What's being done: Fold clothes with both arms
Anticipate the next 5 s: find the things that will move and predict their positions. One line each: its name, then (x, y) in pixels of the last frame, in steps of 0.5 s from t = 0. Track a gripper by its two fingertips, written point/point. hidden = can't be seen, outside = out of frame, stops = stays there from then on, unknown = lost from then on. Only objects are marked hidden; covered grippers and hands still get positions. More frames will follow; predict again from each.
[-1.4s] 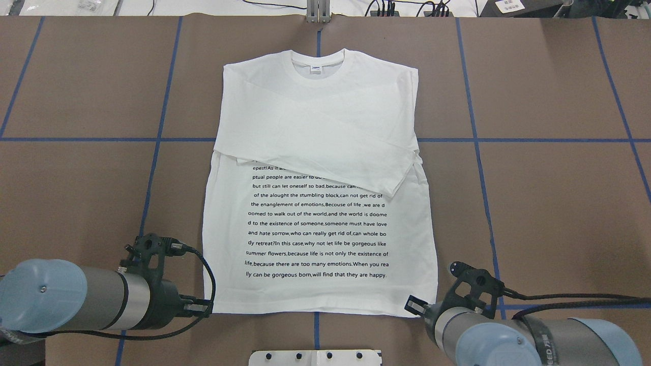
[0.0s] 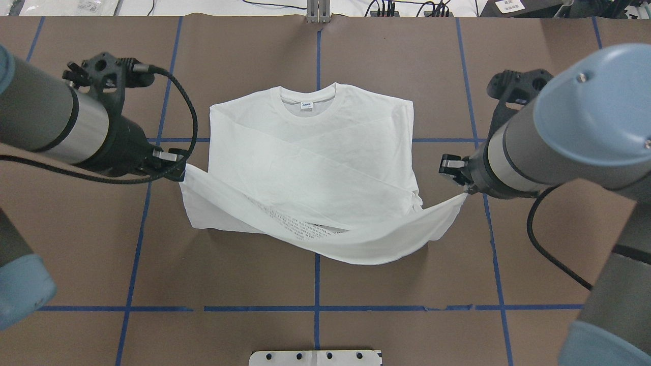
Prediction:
white T-shirt: (315, 173) (312, 164) (309, 155) (306, 146) (306, 146) (306, 146) (306, 146) (306, 146) (306, 146) (299, 147) (271, 148)
robot's left gripper: (181, 176)/(182, 176) (181, 112)/(182, 112) (195, 93)/(196, 93) (204, 88)/(205, 88) (205, 86)/(212, 88) (182, 100)/(215, 106) (179, 156)/(213, 160) (192, 184)/(224, 187) (201, 189)/(219, 190) (205, 191)/(207, 191) (161, 178)/(162, 178)
robot's right gripper: (468, 189)/(468, 189) (441, 127)/(441, 127) (414, 88)/(414, 88) (412, 77)/(412, 77) (414, 77)/(416, 77) (401, 74)/(435, 76) (399, 74)/(437, 77) (398, 74)/(436, 77) (397, 74)/(435, 77) (396, 73)/(434, 76) (392, 76)/(430, 79)

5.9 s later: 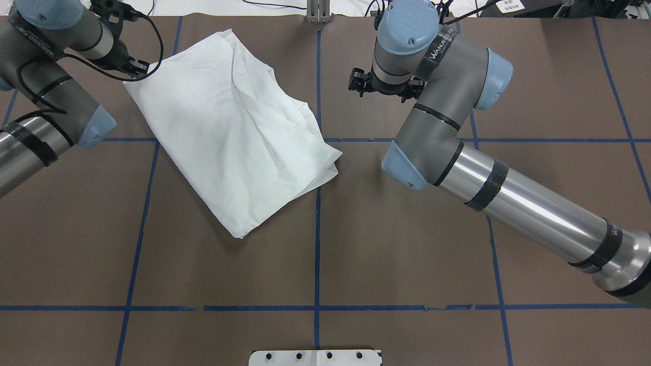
white T-shirt: (232, 133) (232, 133) (232, 133) (232, 133) (232, 133) (232, 133) (244, 136) (265, 140) (267, 153) (267, 166) (267, 167)
robot's left gripper: (137, 75)/(139, 76) (126, 62)/(157, 70) (125, 67)/(160, 75) (126, 68)/(161, 75) (126, 68)/(161, 76) (125, 68)/(160, 76) (126, 68)/(161, 75) (138, 82)/(173, 86) (180, 158)/(214, 155) (208, 234)/(244, 224) (226, 272)/(259, 255)
robot's right gripper: (362, 95)/(399, 100) (320, 127)/(355, 142) (305, 159)/(336, 175) (306, 166)/(335, 181) (307, 170)/(331, 183) (313, 176)/(317, 178) (325, 167)/(326, 168) (366, 165)/(367, 165) (347, 200)/(349, 201) (335, 227)/(337, 228) (334, 229)/(336, 230)

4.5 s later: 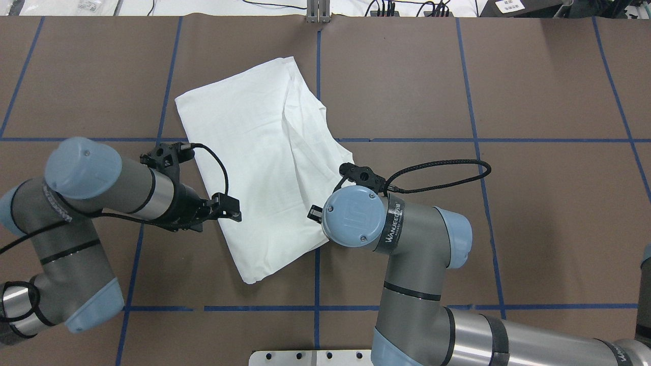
white T-shirt: (267, 166) (267, 167) (267, 168) (280, 184) (297, 204) (311, 224) (316, 229) (319, 211) (318, 206) (317, 200) (317, 197)
robot's left gripper: (208, 235)/(244, 224) (227, 272)/(259, 255) (235, 286)/(261, 271) (252, 281)/(253, 281) (259, 287)/(260, 287) (256, 318)/(257, 318) (249, 287)/(250, 286) (249, 206)/(250, 206) (253, 170)/(254, 170) (254, 157)/(255, 157) (234, 149)/(261, 145)
robot's right gripper: (335, 227)/(337, 228) (334, 229)/(336, 230) (335, 229)/(337, 230) (336, 229)/(338, 230) (349, 245)/(351, 246) (375, 287)/(377, 288) (378, 264)/(380, 265) (363, 205)/(366, 206) (348, 164)/(350, 165) (342, 151)/(344, 151) (332, 143)/(354, 149)

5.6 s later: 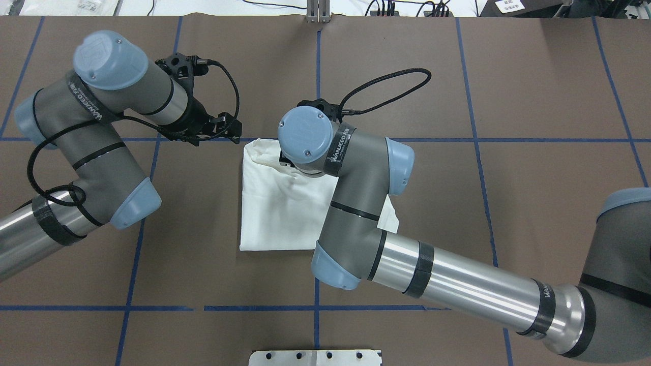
robot's left gripper: (200, 142)/(237, 140) (199, 142)/(236, 141) (199, 142)/(235, 140) (200, 143)/(237, 141) (217, 171)/(254, 169) (230, 180)/(267, 179) (224, 162)/(260, 159) (211, 118)/(245, 111) (182, 94)/(220, 94) (93, 74)/(135, 86) outside
robot's right gripper: (299, 167)/(336, 172) (295, 184)/(331, 185) (309, 137)/(344, 139) (349, 91)/(383, 91) (359, 77)/(396, 72) (368, 83)/(404, 78) (369, 84)/(405, 79) (371, 86)/(407, 82) (386, 89)/(422, 85) (481, 75)/(515, 67) (613, 87)/(648, 74)

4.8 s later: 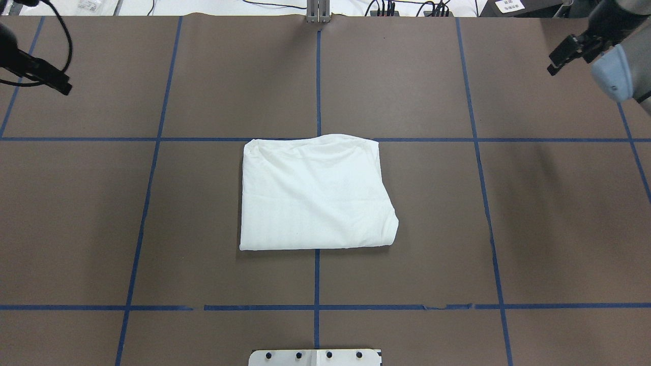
robot's left gripper: (21, 74)/(63, 91) outside outside outside outside outside outside stops
robot's right gripper: (553, 74)/(586, 62) outside outside outside outside outside outside stops

